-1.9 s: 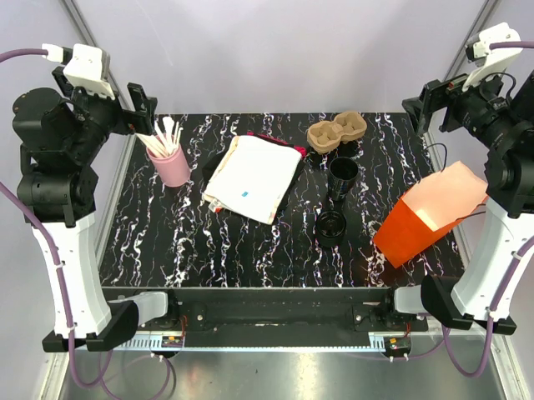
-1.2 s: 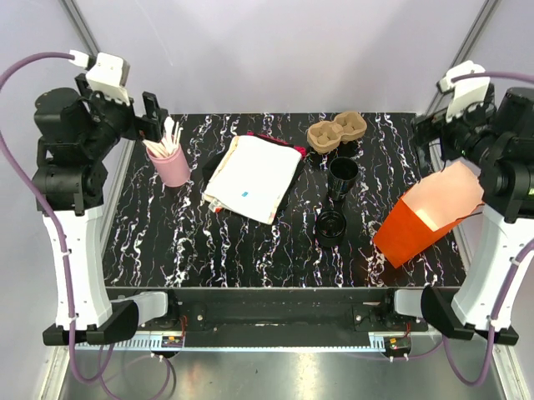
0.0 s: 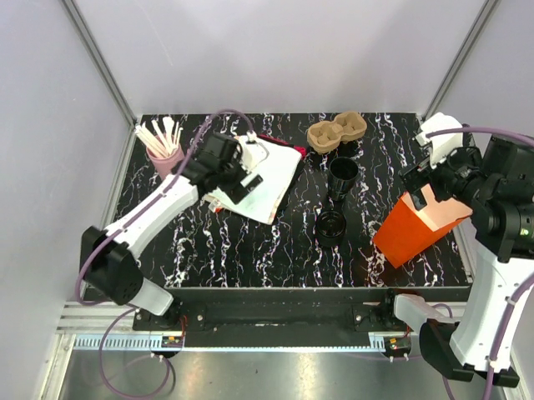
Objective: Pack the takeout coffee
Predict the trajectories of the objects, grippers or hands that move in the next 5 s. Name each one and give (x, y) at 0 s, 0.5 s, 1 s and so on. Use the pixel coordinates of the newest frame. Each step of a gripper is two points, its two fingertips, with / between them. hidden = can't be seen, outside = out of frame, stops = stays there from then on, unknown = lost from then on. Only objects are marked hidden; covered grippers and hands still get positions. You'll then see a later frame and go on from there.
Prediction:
stack of flat white paper bags: (254, 177) (254, 177) (257, 168) (253, 147) (252, 142) stops
orange paper bag: (428, 214) (428, 214) (428, 214) (428, 214) (428, 214) (428, 214) (428, 214) (428, 214) (422, 213) (422, 186) (398, 137)
robot's left gripper: (225, 170)/(244, 192) (237, 182)/(253, 202) (247, 175)/(265, 192) (235, 145)/(255, 159) (232, 142)/(251, 158) (238, 116)/(263, 133) (210, 133)/(238, 152) (194, 144)/(223, 162) (182, 145)/(212, 161) (171, 146)/(202, 161) (154, 147)/(188, 160)
robot's right gripper: (405, 181)/(439, 156) (406, 171)/(441, 144) (404, 167)/(439, 141) (402, 168)/(437, 144) (400, 171)/(435, 149) (408, 186)/(444, 169) (399, 220)/(427, 203) (403, 227)/(418, 218) (413, 215)/(413, 215) (430, 183)/(430, 183) (441, 112)/(441, 112)

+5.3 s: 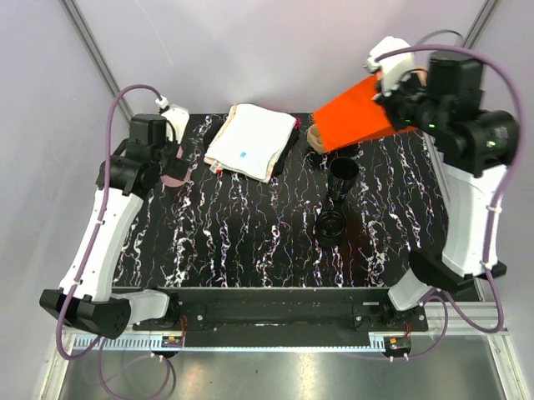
orange paper bag: (370, 111) (304, 149) (253, 184) (249, 188) (243, 190) stops
robot's left gripper: (144, 152)/(178, 164) (116, 152)/(154, 159) (97, 156)/(136, 160) (81, 165)/(120, 164) (90, 161)/(129, 161) (148, 143)/(181, 155) (184, 158)/(208, 172) (189, 168)/(209, 181) (186, 168)/(206, 182) (186, 169)/(207, 183) (190, 172)/(210, 186)
robot's right gripper: (383, 102)/(383, 102) (290, 140)/(290, 140) (244, 188)/(244, 188) (224, 200)/(224, 200) (208, 208)/(212, 179) (247, 125)/(269, 92) (316, 124)/(342, 98) (306, 131)/(331, 109) (273, 147)/(293, 128) (268, 155)/(280, 144) (274, 152)/(275, 151)

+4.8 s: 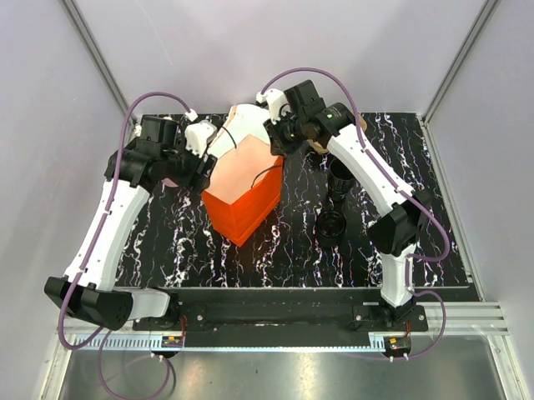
robot's left gripper: (189, 170)/(209, 184) (186, 173)/(206, 187) (176, 164)/(198, 176) (166, 156)/(188, 167) (165, 145)/(189, 156) (155, 134)/(190, 149) (158, 135)/(192, 151) (167, 139)/(199, 156) stops
robot's right gripper: (273, 153)/(276, 150) (277, 150)/(277, 150) (277, 150)/(277, 150) (275, 152)/(275, 152) (268, 159)/(279, 148) (314, 99)/(338, 84) (331, 131)/(350, 122) (335, 127)/(352, 118) (332, 133)/(345, 126) (332, 133)/(343, 127) (334, 131)/(341, 128)

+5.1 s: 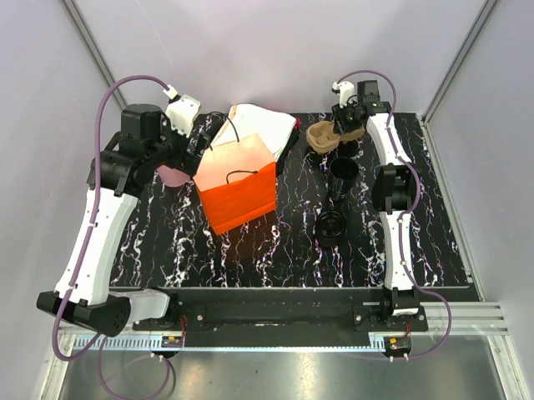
brown pulp cup carrier: (335, 131) (335, 130) (335, 130) (335, 130) (334, 130) (333, 131) (335, 125) (331, 121) (320, 127) stops
robot's right gripper: (334, 131)/(341, 128) (335, 129)/(339, 127) (331, 131)/(345, 124) (330, 131)/(344, 124) (330, 133)/(341, 127) (332, 132)/(339, 128) (334, 127)/(341, 124) (333, 121)/(339, 117) (318, 130)/(327, 124) (316, 132)/(331, 123) (314, 135)/(326, 127)

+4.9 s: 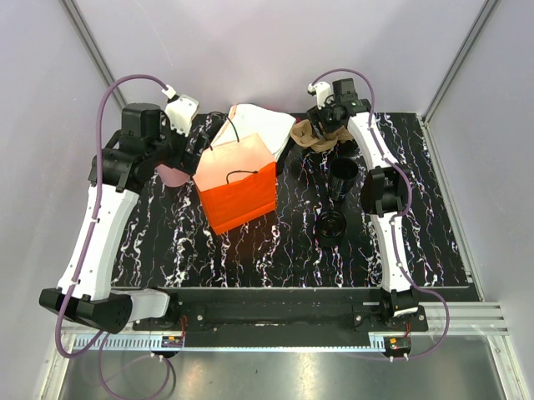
orange paper bag: (235, 183) (235, 183) (235, 183) (235, 183) (235, 183) (235, 183) (235, 183) (235, 183) (235, 183) (238, 185) (252, 192)
brown pulp cup carrier: (320, 128) (320, 128) (343, 110) (375, 161) (393, 195) (395, 204) (395, 201) (393, 169) (385, 129) (377, 95) (366, 98)
robot's left gripper: (168, 142)/(199, 157) (167, 143)/(198, 158) (167, 143)/(198, 159) (167, 143)/(198, 159) (167, 143)/(199, 159) (166, 143)/(198, 159) (166, 144)/(198, 159) (178, 135)/(206, 158) (227, 167)/(238, 201) (251, 185)/(252, 186) (276, 174)/(277, 176)
robot's right gripper: (313, 135)/(327, 126) (316, 133)/(324, 128) (345, 116)/(354, 112) (393, 164)/(403, 161) (389, 200)/(400, 195) (387, 209)/(400, 203) (390, 208)/(399, 204) (411, 146)/(422, 142) (398, 93)/(411, 87) (376, 99)/(389, 91) (372, 100)/(385, 92)

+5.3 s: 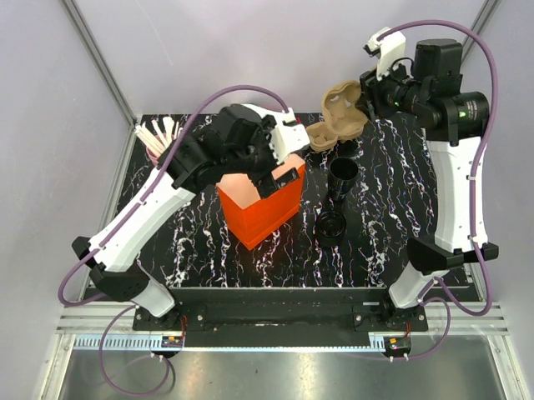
orange paper bag: (261, 197) (261, 197) (261, 197) (261, 197) (260, 197) (253, 197) (245, 197) (238, 198) stops
brown pulp cup carrier: (359, 99) (314, 124) (277, 152) (266, 160) (257, 166) (248, 172) (242, 176) (236, 180) (231, 185) (233, 191) (234, 199)
robot's left gripper: (271, 149)/(286, 182) (196, 109)/(226, 133) (210, 115)/(236, 133) (214, 115)/(239, 131) (224, 123)/(238, 131) (226, 126)/(228, 126) (212, 126)/(212, 126) (204, 129)/(204, 129) (201, 130)/(201, 130) stops
robot's right gripper: (357, 103)/(369, 95) (309, 125)/(318, 115) (273, 157)/(280, 146) (268, 165)/(275, 154) (261, 166)/(268, 155) (252, 186)/(257, 174) (250, 185)/(256, 174) (240, 192)/(246, 181) (237, 197)/(242, 186) (240, 201)/(246, 191) (233, 203)/(245, 182)

